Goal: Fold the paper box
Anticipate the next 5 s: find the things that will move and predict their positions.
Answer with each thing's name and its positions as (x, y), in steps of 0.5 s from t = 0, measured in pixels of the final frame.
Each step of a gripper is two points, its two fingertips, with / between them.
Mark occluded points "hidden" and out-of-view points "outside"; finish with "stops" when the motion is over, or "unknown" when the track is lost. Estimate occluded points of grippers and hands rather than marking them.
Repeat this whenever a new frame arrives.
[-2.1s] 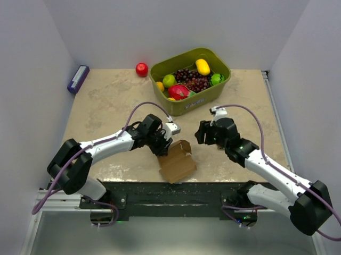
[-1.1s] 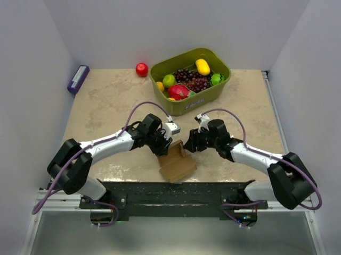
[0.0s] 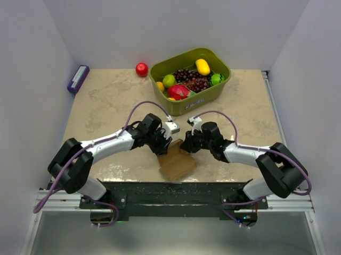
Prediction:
robot's left gripper: (165, 150)/(167, 153) (165, 150)/(167, 153) (167, 150)/(169, 153) (168, 148)/(170, 151) (170, 147)/(172, 150) (170, 148)/(173, 151) (166, 150)/(168, 152) (165, 150)/(167, 152) (164, 150)/(166, 152) (165, 149)/(169, 153) (164, 136)/(172, 144)
robot's right gripper: (180, 147)/(182, 146) (180, 146)/(182, 145) (183, 145)/(184, 145) (185, 144)/(186, 144) (186, 143)/(187, 142) (187, 143)/(192, 143) (191, 142)/(205, 141) (189, 148)/(202, 150) (186, 155)/(198, 158) (185, 156)/(190, 157) (188, 156)/(190, 156)

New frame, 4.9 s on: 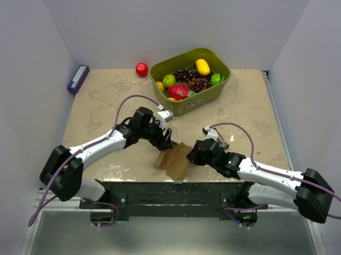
brown cardboard box: (174, 160) (175, 160) (173, 153) (172, 160) (173, 166) (177, 167) (177, 158) (174, 141) (172, 138) (171, 142) (173, 145)
robot's left gripper: (165, 139)/(172, 147) (164, 136)/(171, 142) (161, 126)/(168, 135) (167, 130)/(169, 142) (172, 146)/(171, 155) (173, 149)/(173, 150) (172, 148)/(172, 148) (163, 132)/(163, 132) (159, 132)/(159, 132) (159, 137)/(159, 137) (158, 139)/(158, 139)
robot's right gripper: (187, 156)/(189, 156) (188, 156)/(189, 156) (182, 142)/(182, 142) (178, 149)/(179, 148) (178, 152)/(178, 152) (180, 152)/(180, 152) (179, 146)/(186, 138) (201, 126)/(217, 123) (206, 137)/(221, 135) (211, 139)/(224, 136) (215, 138)/(216, 137)

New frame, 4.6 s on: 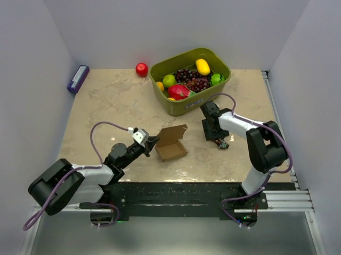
brown cardboard box: (172, 143) (173, 146) (174, 153) (173, 158) (172, 158) (173, 157) (175, 156) (176, 157) (175, 156) (181, 145) (185, 139)
purple candy packet: (218, 138) (211, 137) (200, 135) (180, 150) (173, 161) (173, 163) (173, 164) (173, 165) (172, 162) (179, 148) (183, 141)
robot's left gripper: (159, 137)/(159, 137) (158, 139)/(158, 139) (162, 144)/(162, 144) (163, 144)/(163, 144) (162, 144)/(162, 144) (162, 143)/(162, 143) (163, 144)/(163, 144) (164, 145)/(164, 145) (163, 142)/(167, 149) (158, 138)/(166, 147) (159, 135)/(167, 143)
robot's right gripper: (212, 139)/(223, 137) (213, 137)/(213, 137) (195, 133)/(196, 133) (174, 150)/(174, 150) (167, 160)/(167, 160) (163, 167)/(171, 158) (167, 151)/(179, 140) (176, 142)/(187, 131) (178, 142)/(178, 142) (185, 132)/(185, 132) (178, 132)/(190, 116)

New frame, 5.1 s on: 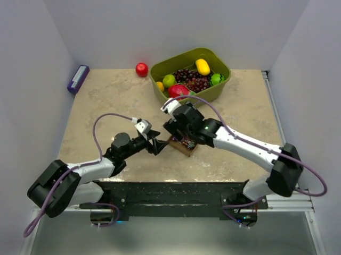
brown cardboard box: (185, 139) (185, 138) (185, 138) (185, 138) (185, 138) (186, 138) (188, 137) (186, 132) (183, 130) (182, 134) (183, 136)
robot's left gripper: (160, 133)/(168, 141) (169, 124)/(176, 130) (173, 122)/(178, 127) (174, 118)/(179, 123) (176, 123)/(179, 126) (179, 124)/(179, 124) (182, 125)/(182, 125) (178, 117)/(178, 117) (173, 121)/(173, 121) (173, 125)/(173, 125) (173, 128)/(173, 128)
robot's right gripper: (178, 129)/(192, 115) (202, 126)/(216, 125) (203, 136)/(212, 136) (199, 136)/(206, 136) (197, 137)/(204, 136) (199, 138)/(202, 138) (203, 136)/(204, 136) (201, 125)/(201, 125) (197, 126)/(197, 126) (196, 129)/(196, 129) (197, 130)/(197, 130)

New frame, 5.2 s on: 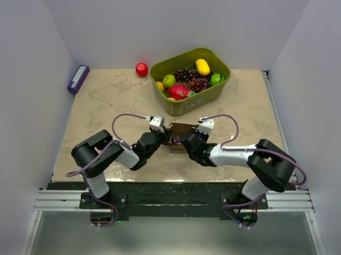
brown cardboard box: (183, 137) (181, 134) (179, 131) (178, 129) (180, 127) (181, 127) (181, 127) (181, 127) (181, 128) (181, 130) (181, 132)
purple candy packet: (184, 140) (182, 138) (179, 135) (178, 133) (181, 131) stops
robot's left gripper: (173, 130)/(173, 130) (173, 131)/(173, 131) (171, 123)/(171, 123) (169, 117)/(169, 117) (168, 120)/(168, 120) (164, 120)/(172, 123) (159, 118)/(168, 119) (165, 115)/(173, 114) (166, 114)/(173, 113) (168, 113)/(175, 111) (164, 119)/(172, 117)
robot's right gripper: (197, 132)/(198, 132) (197, 135)/(198, 135) (194, 129)/(195, 129) (190, 123)/(192, 124) (186, 127)/(196, 129) (190, 118)/(207, 122) (189, 102)/(205, 106) (186, 107)/(199, 110) (186, 110)/(197, 113) (186, 116)/(196, 119) (188, 120)/(197, 123)

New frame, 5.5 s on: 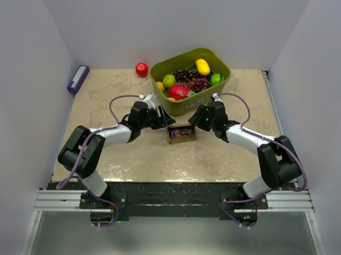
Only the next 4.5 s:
brown cardboard box: (182, 133) (180, 136) (180, 136) (180, 135) (180, 134) (180, 132) (181, 129) (182, 126) (181, 128) (180, 130)
robot's left gripper: (167, 123)/(175, 121) (171, 123)/(179, 122) (155, 119)/(165, 122) (156, 129)/(165, 132) (165, 125)/(168, 127) (168, 124)/(168, 124) (170, 121)/(170, 121) (173, 115)/(173, 115) (172, 119)/(172, 119) (171, 125)/(171, 125)
robot's right gripper: (189, 120)/(196, 124) (187, 123)/(193, 126) (189, 120)/(202, 123) (194, 125)/(205, 124) (191, 123)/(197, 121) (192, 123)/(193, 123) (194, 122)/(194, 122) (196, 117)/(196, 117) (195, 121)/(195, 121) (195, 126)/(195, 126)

